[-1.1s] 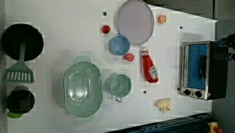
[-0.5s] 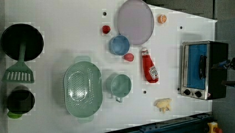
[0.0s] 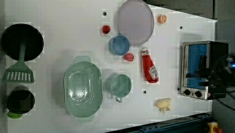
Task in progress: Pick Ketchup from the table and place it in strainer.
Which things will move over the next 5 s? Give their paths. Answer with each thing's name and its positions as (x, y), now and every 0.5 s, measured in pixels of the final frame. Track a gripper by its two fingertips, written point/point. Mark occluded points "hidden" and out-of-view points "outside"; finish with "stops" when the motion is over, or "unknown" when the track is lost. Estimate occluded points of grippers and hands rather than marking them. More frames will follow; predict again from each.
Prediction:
red ketchup bottle: (149, 67) (149, 67) (149, 67) (149, 67) (148, 66) (152, 65) (171, 62) (177, 59) (151, 68) (116, 81) (89, 91)
black robot gripper: (186, 76)/(199, 84) (171, 76)/(182, 81) (156, 76)/(166, 77) (146, 74)/(156, 74) (142, 72)/(152, 73) (146, 71)/(155, 72) (164, 69)/(174, 70) (170, 69)/(181, 70) (143, 77)/(155, 79) (107, 89)/(119, 91) (82, 97)/(94, 99)

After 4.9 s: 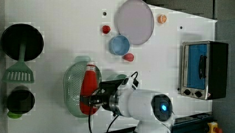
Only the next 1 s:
red ketchup bottle: (89, 90) (86, 91) (83, 91)
black robot gripper: (80, 98)/(92, 101) (107, 77)/(121, 82) (141, 51)/(157, 60)

